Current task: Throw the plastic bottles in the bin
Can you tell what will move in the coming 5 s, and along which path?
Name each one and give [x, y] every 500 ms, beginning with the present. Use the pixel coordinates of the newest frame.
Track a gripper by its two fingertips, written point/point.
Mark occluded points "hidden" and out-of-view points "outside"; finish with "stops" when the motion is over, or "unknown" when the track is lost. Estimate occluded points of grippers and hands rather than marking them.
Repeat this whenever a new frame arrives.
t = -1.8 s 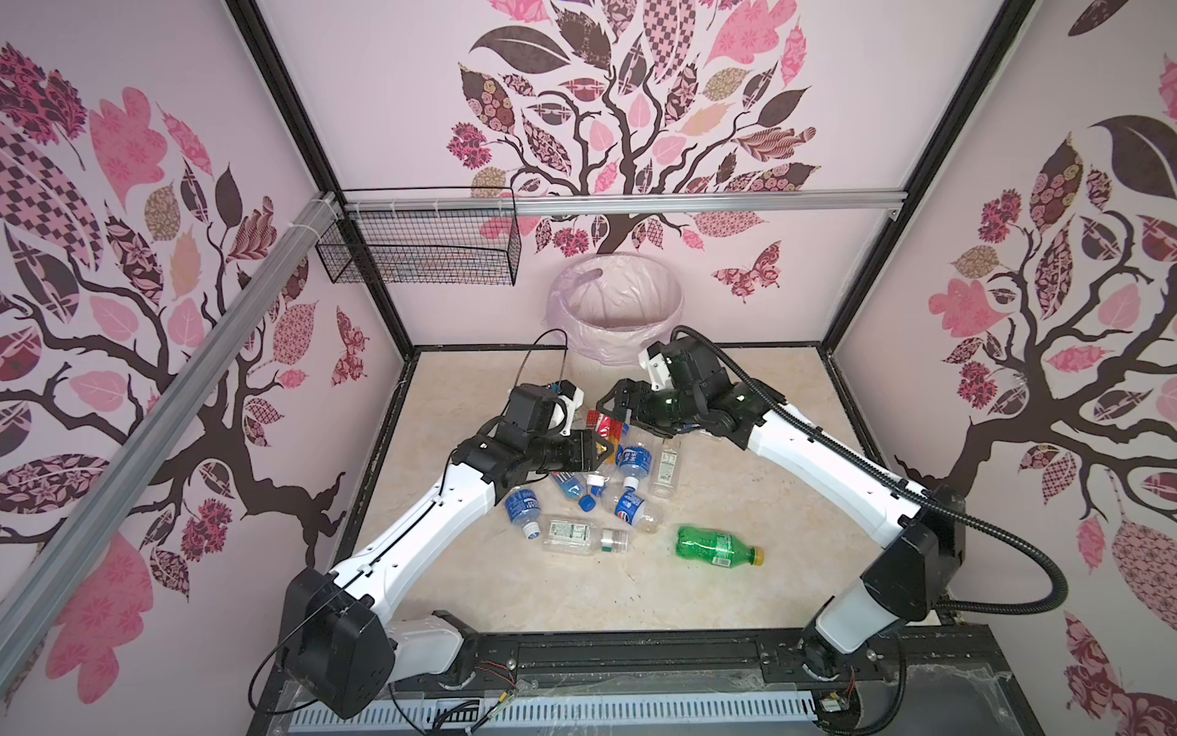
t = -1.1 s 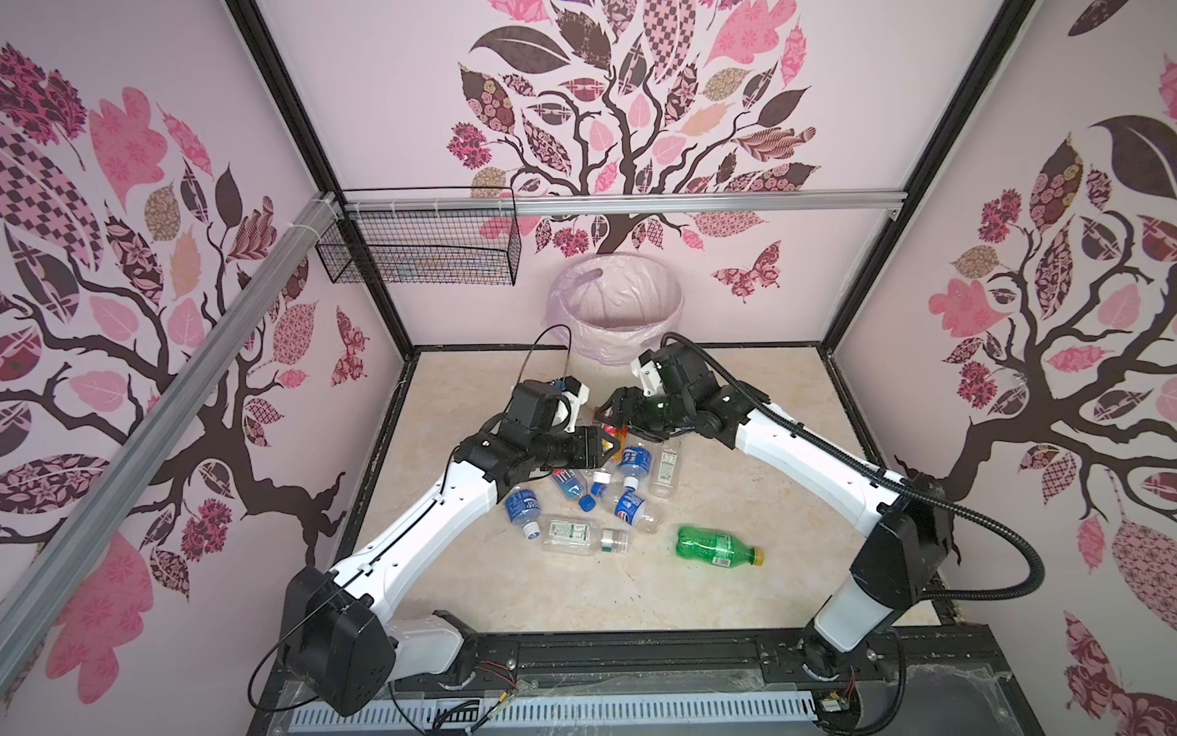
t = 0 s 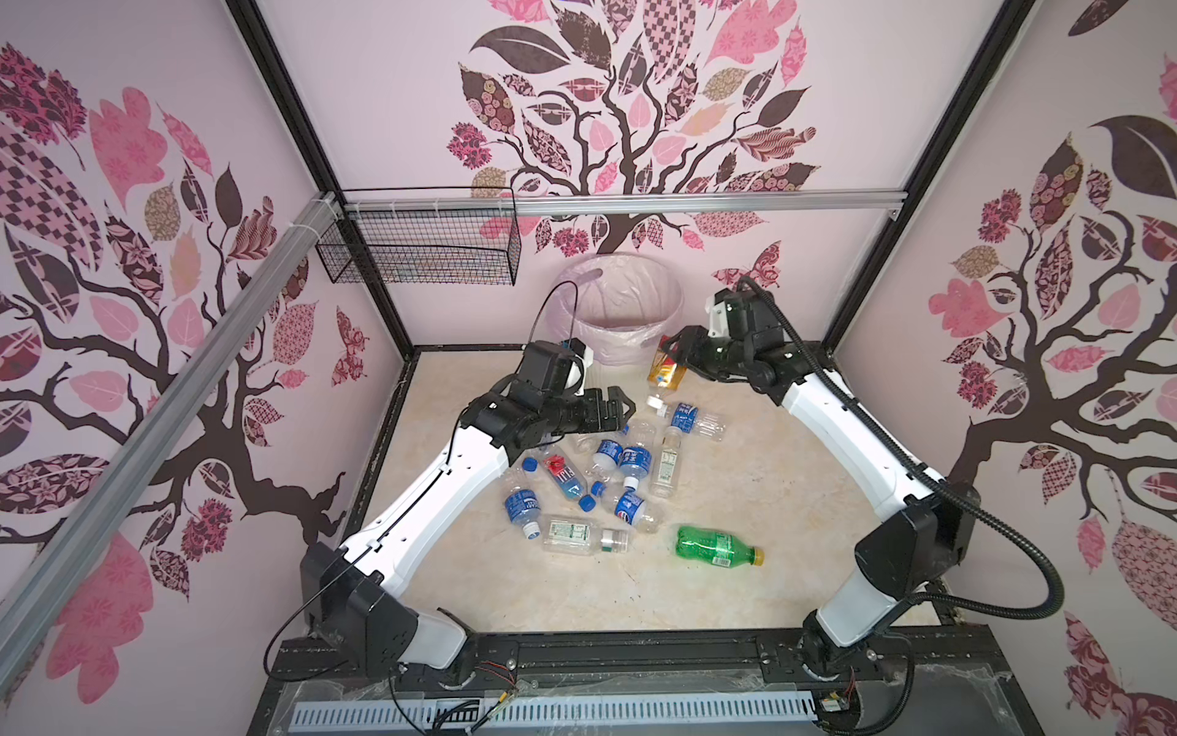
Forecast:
orange and red label bottle: [664, 374] [690, 293] hidden hidden hidden hidden hidden hidden hidden hidden hidden
robot's left gripper: [592, 413]/[634, 408] [608, 361]/[655, 349] [612, 330]/[660, 313] [594, 332]/[639, 312] [584, 346]/[628, 325] [563, 368]/[606, 345] [575, 403]/[617, 380] [616, 435]/[660, 417] [619, 460]/[661, 440] stops
robot's right gripper: [661, 346]/[679, 356] [698, 259]/[721, 268] [806, 140]/[823, 161] [645, 242]/[675, 267] [657, 232]/[687, 259] [665, 243]/[699, 270] [684, 331]/[723, 352] [706, 423]/[747, 444] [732, 468]/[776, 493] [750, 508]/[787, 550] [723, 514]/[754, 561]

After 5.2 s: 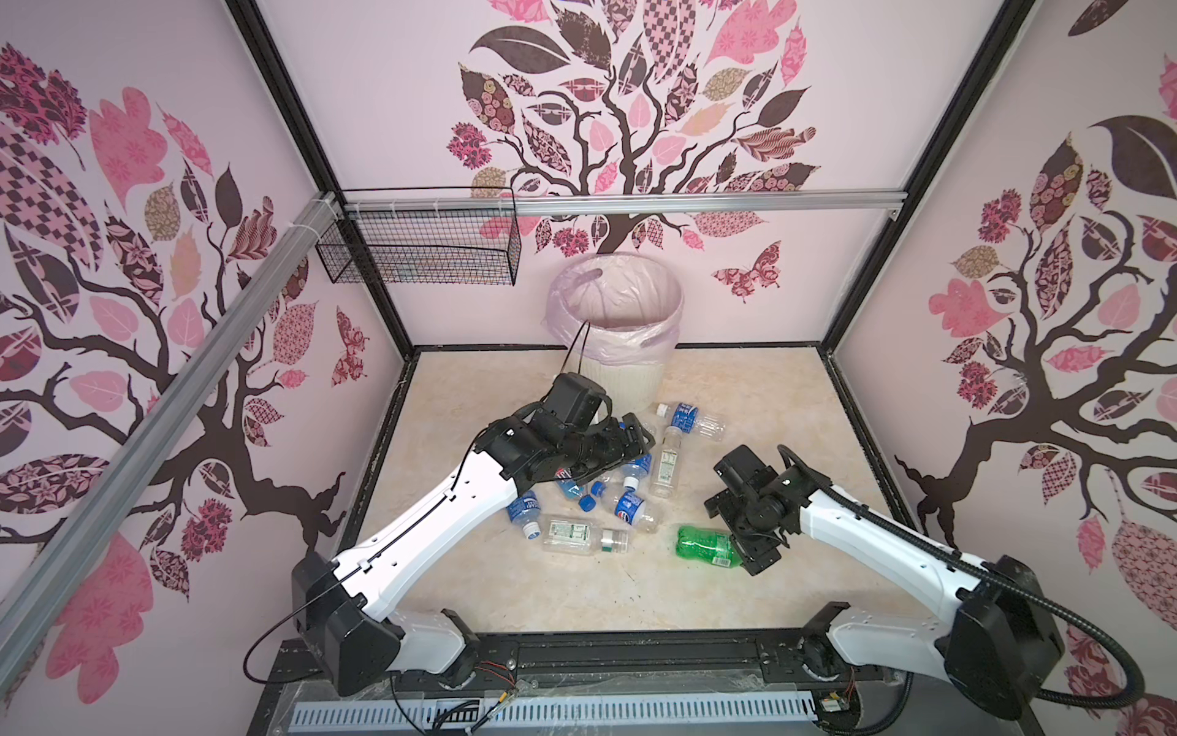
green plastic bottle: [717, 546] [712, 544] [709, 535] [711, 503] [710, 468] [690, 415] [673, 392] [660, 391] [653, 389] [650, 386] [644, 383]
robot's left gripper: [611, 464]/[653, 442] [603, 468]/[645, 447] [594, 471]/[637, 450] [591, 475]/[633, 455] [610, 459]/[654, 445] [628, 432]/[672, 428] [623, 419]/[668, 417] [625, 412]/[663, 410] stops
robot's right gripper: [713, 518]/[742, 564] [698, 524]/[726, 569] [704, 524]/[724, 558] [708, 517]/[726, 544] [705, 439]/[727, 461] [685, 379]/[709, 394] [663, 376]/[686, 390] [643, 373]/[665, 387] [640, 373]/[661, 386] stops

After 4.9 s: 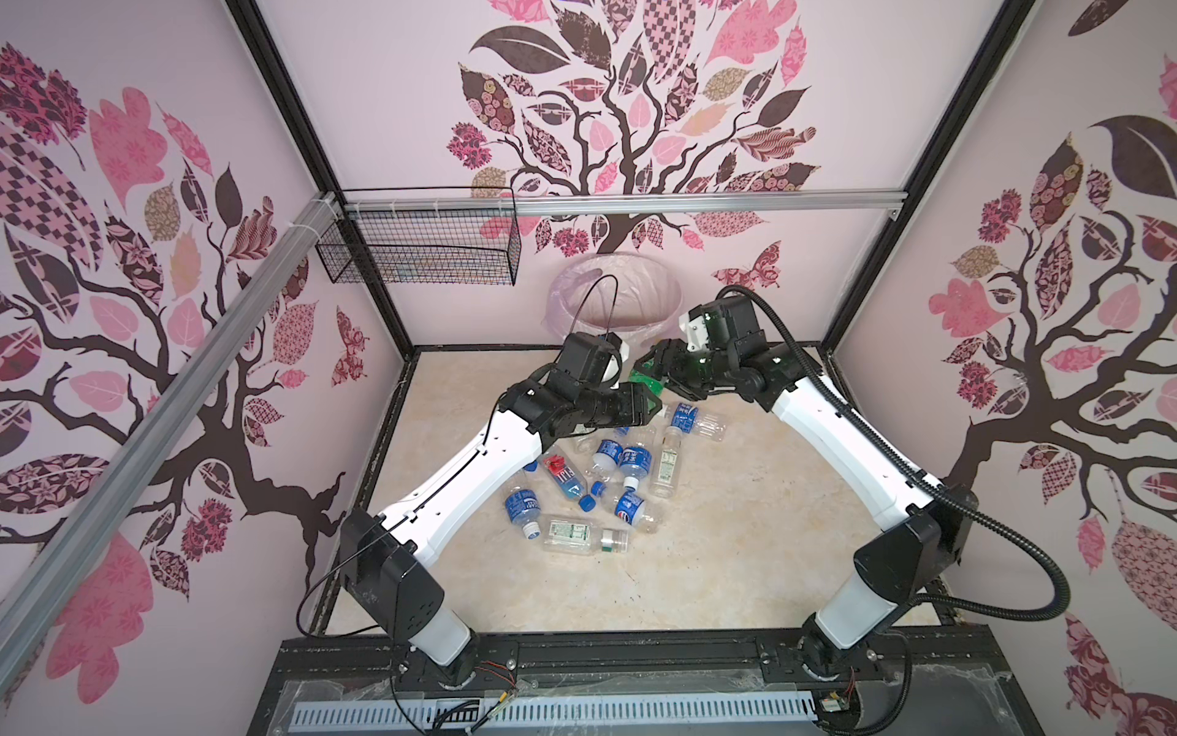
green plastic bottle: [647, 385] [631, 375] [587, 307] [583, 206] hidden hidden hidden hidden hidden hidden hidden
robot's left gripper: [632, 408]/[659, 405] [616, 404]/[642, 399] [579, 339]/[605, 330] [575, 244]/[602, 234] [595, 297]/[632, 279] [587, 292]/[628, 274] [551, 317]/[599, 309] [517, 370]/[567, 371] [490, 431]/[538, 423] [492, 493]/[537, 473] [490, 503]/[529, 481]
robot's right gripper: [635, 366]/[656, 381] [641, 356]/[672, 378] [649, 331]/[685, 353] [653, 330]/[690, 350] [662, 328]/[699, 350] [660, 331]/[696, 353] [658, 349]/[695, 371] [651, 371]/[690, 390] [631, 389]/[674, 400] [618, 415]/[663, 417] [619, 416]/[664, 417]

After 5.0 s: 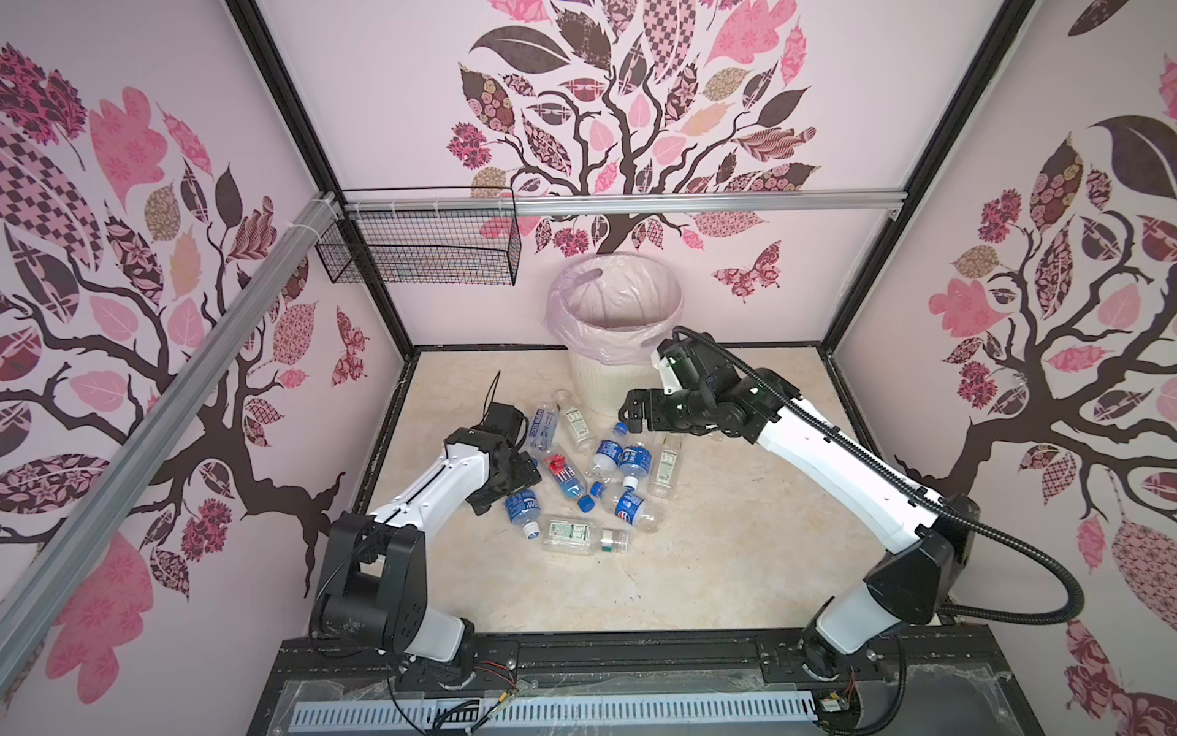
clear bottle with blue label: [520, 504] [520, 504] [519, 502] [524, 475] [542, 427] [573, 403] [582, 400] [586, 396] [587, 389] [591, 375] [639, 286]
robot's left gripper: [490, 503]/[529, 481] [500, 504]/[530, 487] [502, 499]/[525, 487] [506, 480]/[528, 466] [521, 427]/[540, 412] [566, 400]/[582, 383] [574, 397]/[588, 379] [578, 397]/[591, 379] [576, 397]/[591, 374] [549, 363]/[574, 321] [536, 350]/[563, 310]
robot's right gripper: [619, 416]/[664, 417] [614, 421]/[658, 419] [611, 423]/[655, 420] [611, 425]/[655, 422] [604, 420]/[646, 418] [592, 406]/[629, 404] [587, 402]/[621, 401] [582, 406]/[611, 404] [581, 403]/[604, 402] [587, 397]/[609, 396] [640, 281]/[665, 285]

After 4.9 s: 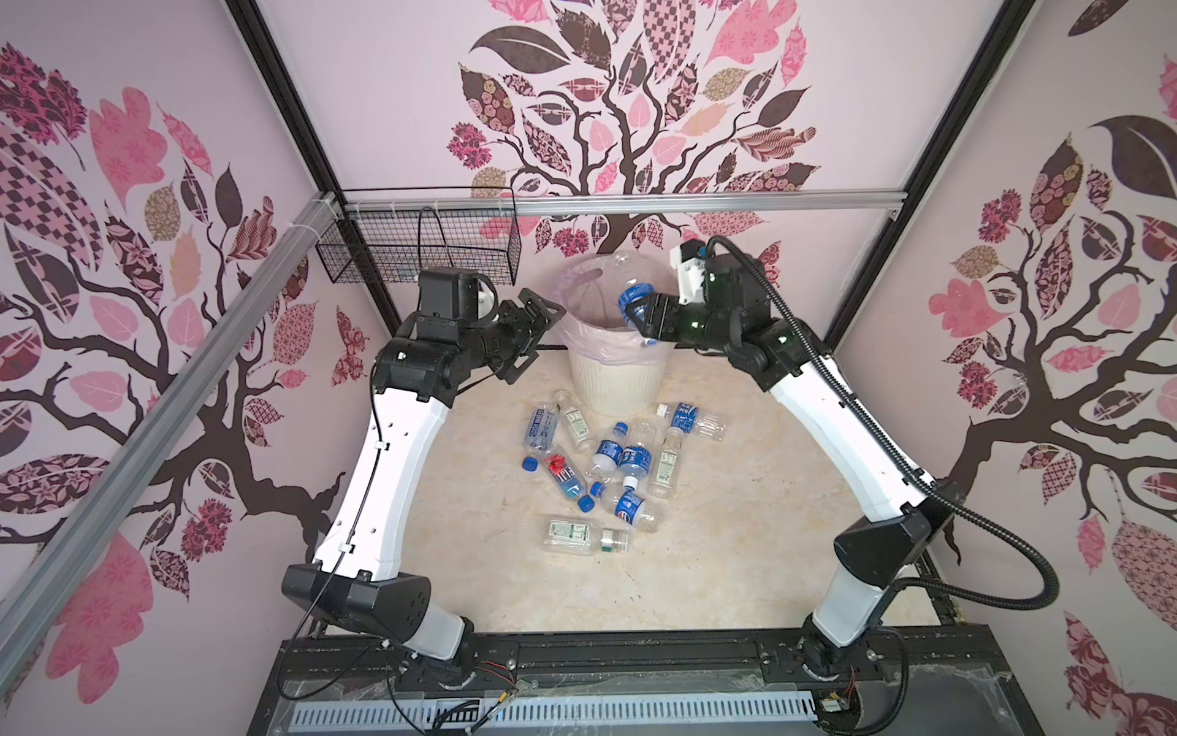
clear bottle with blue label: [635, 296] [655, 246] [668, 215] hidden hidden hidden hidden hidden hidden hidden hidden
robot's left gripper: [536, 351]/[562, 311] [549, 362]/[578, 323] [550, 369]/[578, 329] [552, 375]/[581, 336] [551, 399]/[582, 361] [571, 411]/[603, 376] [588, 420]/[615, 381] [594, 423]/[619, 382] stops
robot's right gripper: [626, 310]/[650, 313] [691, 199]/[722, 207] [625, 271]/[666, 284] [642, 250]/[686, 265] [654, 303]/[700, 314] [681, 386]/[728, 388] [688, 409]/[731, 404] [687, 418]/[726, 410] [686, 420]/[724, 411] [692, 418]/[722, 413] [698, 418]/[721, 417]

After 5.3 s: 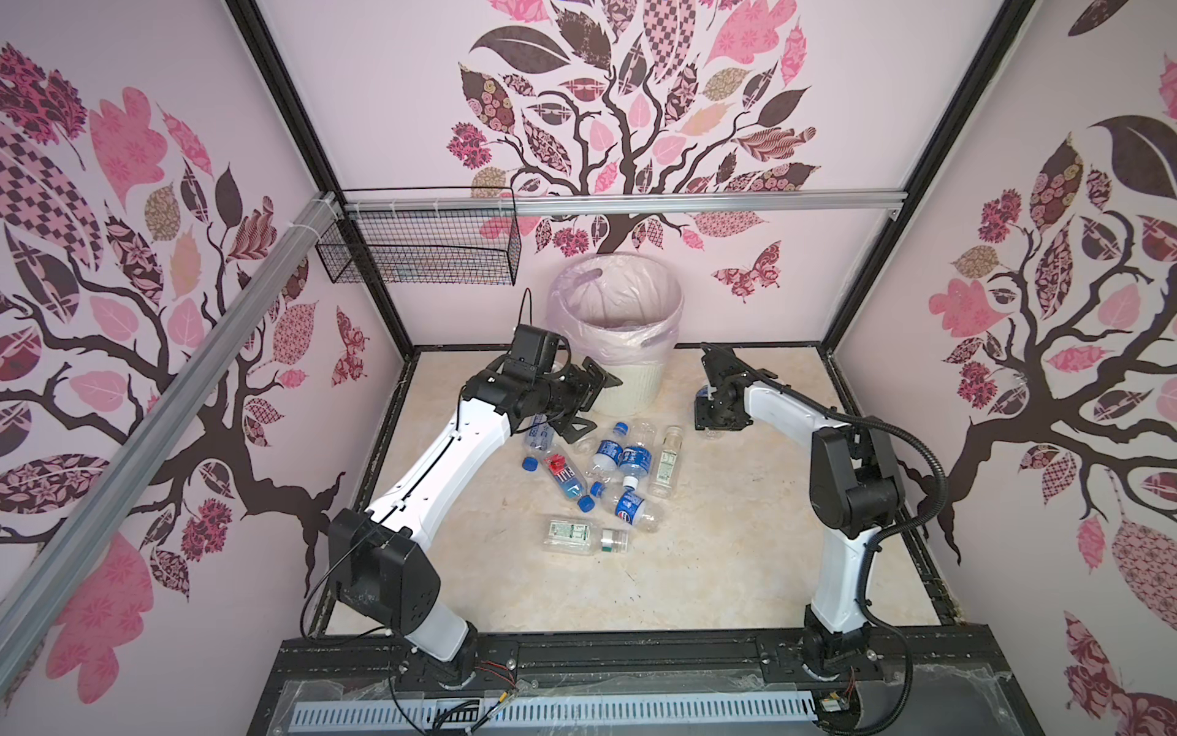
clear bottle with blue label: [710, 401] [700, 388] [688, 375] [666, 374] [644, 385] [644, 385] [642, 385] [640, 386] [611, 360] [586, 292] [548, 208]
robot's left gripper: [596, 424]/[620, 383] [599, 412]/[624, 372] [609, 386]/[634, 348] [623, 386]/[646, 352] [627, 384]/[649, 356] [629, 382]/[646, 360] [629, 383]/[648, 359] [624, 383]/[643, 361] [592, 351]/[609, 329] [557, 277]/[579, 258] [517, 190]/[544, 173]
robot's right gripper: [699, 422]/[722, 423] [703, 404]/[725, 409] [682, 398]/[704, 401] [661, 397]/[682, 399] [639, 410]/[659, 410] [639, 410]/[659, 409] [639, 410]/[660, 409] [636, 411]/[658, 410] [631, 403]/[671, 402] [641, 354]/[687, 355] [641, 356]/[688, 358]

